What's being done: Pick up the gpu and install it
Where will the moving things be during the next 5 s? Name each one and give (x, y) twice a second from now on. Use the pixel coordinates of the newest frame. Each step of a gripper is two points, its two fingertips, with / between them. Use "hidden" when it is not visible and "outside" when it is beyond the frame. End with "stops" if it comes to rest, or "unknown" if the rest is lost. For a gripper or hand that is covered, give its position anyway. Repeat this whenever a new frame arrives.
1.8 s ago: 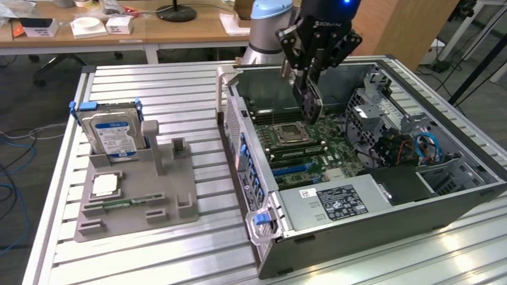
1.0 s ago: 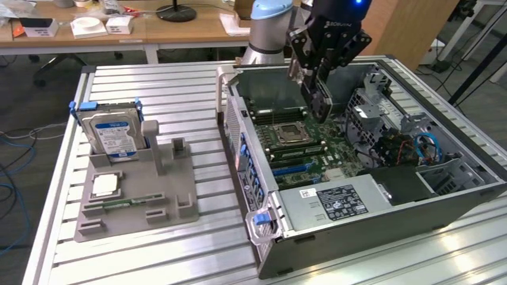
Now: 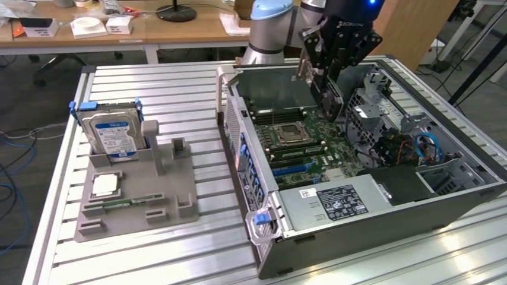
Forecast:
green graphics card with black cooler: (323, 88) (327, 87) (331, 87) (334, 86) stops
gripper: (328, 84)/(319, 84) (332, 83)/(324, 84) (337, 83)/(329, 83) (341, 83)/(333, 83) stops

